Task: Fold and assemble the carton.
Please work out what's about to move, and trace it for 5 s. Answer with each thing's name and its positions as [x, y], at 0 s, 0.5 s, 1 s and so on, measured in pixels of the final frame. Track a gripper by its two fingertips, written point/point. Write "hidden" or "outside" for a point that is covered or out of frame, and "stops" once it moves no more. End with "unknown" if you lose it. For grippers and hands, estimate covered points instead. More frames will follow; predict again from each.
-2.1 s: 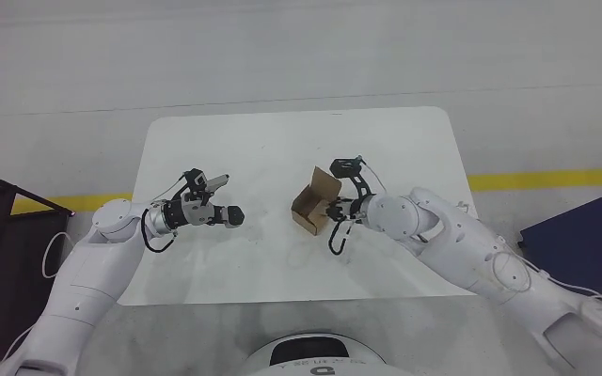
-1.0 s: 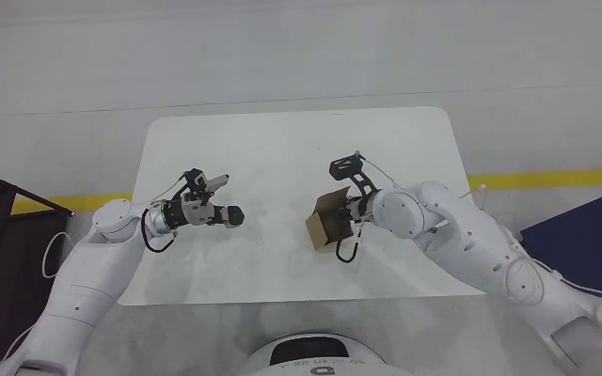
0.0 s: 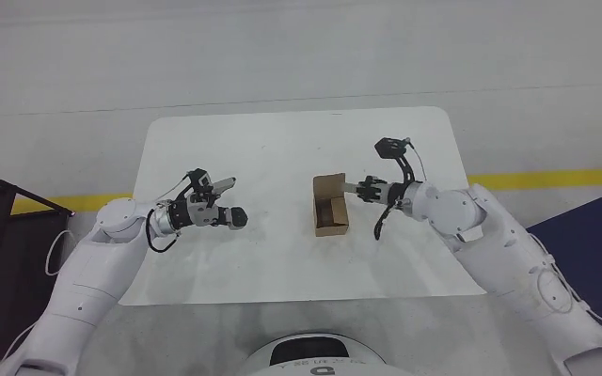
small brown cardboard carton: [330, 207] [330, 207] [330, 207] [325, 205] [317, 201] [309, 197] [299, 196] [288, 196] [277, 196] stops
left gripper: [235, 180]/[245, 218] [285, 202]/[282, 215] [313, 209]/[306, 212] [315, 207]/[310, 209] [310, 204]/[306, 208] [305, 201]/[302, 206] [284, 186]/[284, 197] [253, 164]/[257, 185] [222, 142]/[229, 172] [234, 140]/[240, 173] [258, 143]/[261, 177]
right gripper: [341, 186]/[345, 191] [346, 199]/[351, 203] [345, 205]/[349, 209] [341, 207]/[346, 211] [338, 208]/[343, 212] [335, 209]/[341, 212] [326, 213]/[331, 216] [312, 219]/[317, 222] [299, 225]/[303, 228] [287, 227]/[291, 230] [275, 227]/[279, 230]

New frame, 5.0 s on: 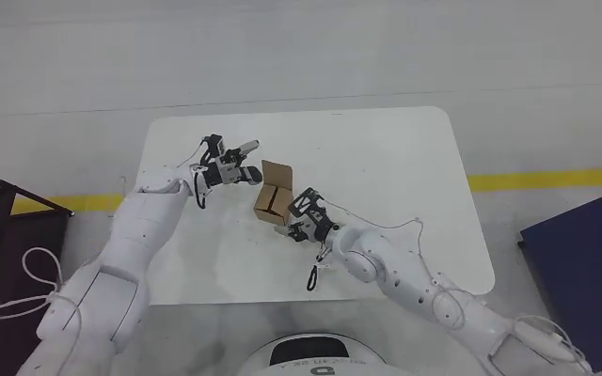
small brown cardboard carton: [275, 196] [275, 193] [277, 193] [279, 196] [281, 200] [282, 202] [285, 208] stops
left gripper: [258, 143]/[261, 177] [267, 140]/[266, 173] [269, 145]/[267, 177] [262, 161]/[263, 191] [248, 160]/[258, 187] [242, 154]/[262, 179] [274, 167]/[280, 190] [288, 173]/[287, 195] [292, 178]/[290, 198] stops
right gripper: [275, 227]/[279, 230] [281, 222]/[285, 224] [290, 214]/[294, 217] [305, 202]/[309, 206] [316, 195]/[319, 200] [309, 204]/[313, 208] [301, 217]/[305, 220] [307, 214]/[311, 218] [311, 211]/[315, 215] [302, 214]/[306, 218] [298, 215]/[302, 219]

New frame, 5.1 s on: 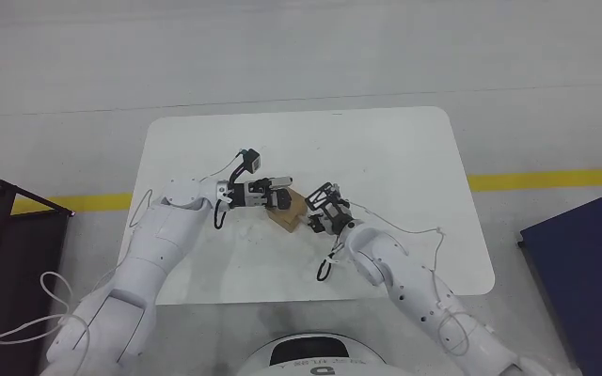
small brown cardboard carton: [288, 210] [288, 210] [288, 210] [287, 207] [287, 207] [288, 206] [290, 203] stops
left gripper: [292, 180]/[290, 199] [292, 180]/[290, 199] [292, 179]/[290, 199] [259, 158]/[266, 182] [257, 174]/[259, 197] [269, 184]/[270, 205] [276, 187]/[278, 209] [277, 186]/[277, 208] stops
right gripper: [298, 215]/[302, 219] [310, 201]/[314, 206] [304, 211]/[308, 214] [318, 199]/[335, 193] [309, 211]/[343, 185] [286, 228]/[312, 196] [280, 219]/[302, 194] [287, 201]/[305, 188] [293, 195]/[317, 180] [291, 198]/[312, 182] [287, 198]/[302, 181]

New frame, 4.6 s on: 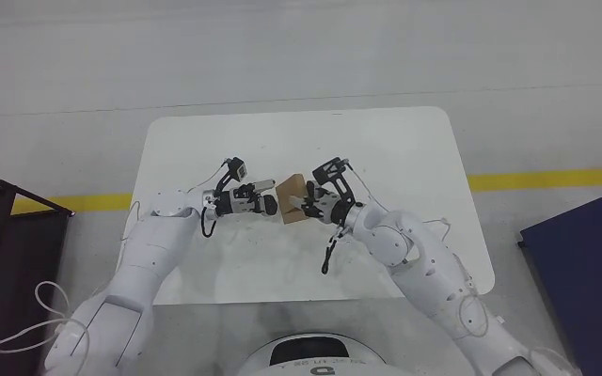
left gripper: [275, 182]/[276, 205] [275, 182]/[276, 205] [274, 182]/[276, 205] [274, 182]/[276, 205] [274, 182]/[276, 205] [275, 182]/[276, 205] [275, 182]/[276, 205] [275, 182]/[276, 205] [276, 183]/[276, 204] [284, 185]/[281, 199] [292, 188]/[285, 195]
right gripper: [290, 199]/[309, 182] [287, 198]/[301, 181] [285, 199]/[295, 182] [286, 202]/[293, 186] [292, 197]/[301, 188] [297, 202]/[312, 191] [302, 211]/[321, 195] [310, 219]/[324, 199] [313, 216]/[328, 197] [319, 217]/[335, 196] [325, 217]/[341, 195]

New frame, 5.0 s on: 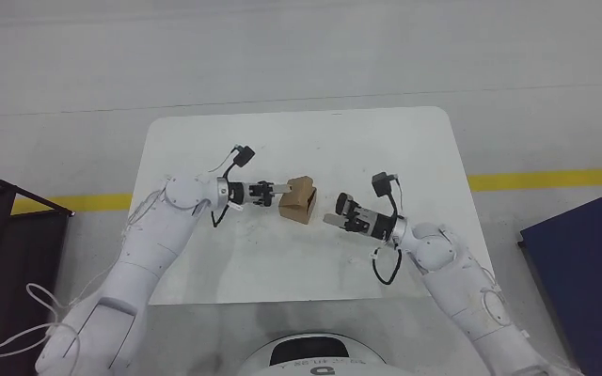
left gripper: [292, 188]/[285, 195] [295, 192]/[288, 197] [298, 195]/[291, 200] [300, 197]/[292, 201] [299, 198]/[292, 202] [300, 199]/[292, 203] [299, 199]/[292, 203] [299, 200]/[292, 203] [300, 201]/[293, 204] [301, 201]/[294, 205] [279, 188]/[273, 195]
right gripper: [325, 217]/[341, 195] [320, 211]/[332, 199] [316, 205]/[323, 203] [312, 200]/[315, 205] [307, 201]/[311, 205] [304, 202]/[307, 207] [303, 201]/[307, 206] [305, 198]/[309, 203] [307, 193]/[311, 198] [304, 187]/[308, 192] [302, 183]/[306, 188]

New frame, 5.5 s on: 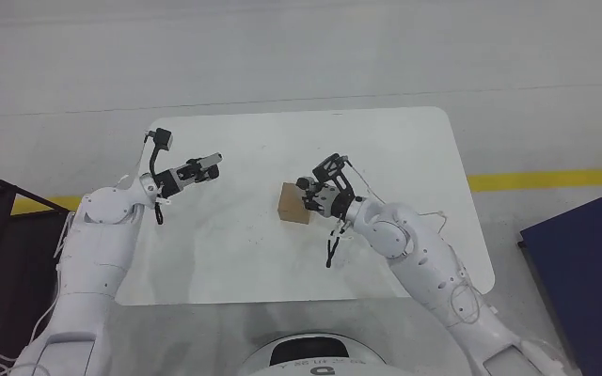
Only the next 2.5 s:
right gripper: [300, 181]/[302, 187] [294, 189]/[297, 195] [293, 192]/[296, 197] [312, 189]/[313, 195] [313, 199]/[314, 205] [314, 199]/[315, 205]

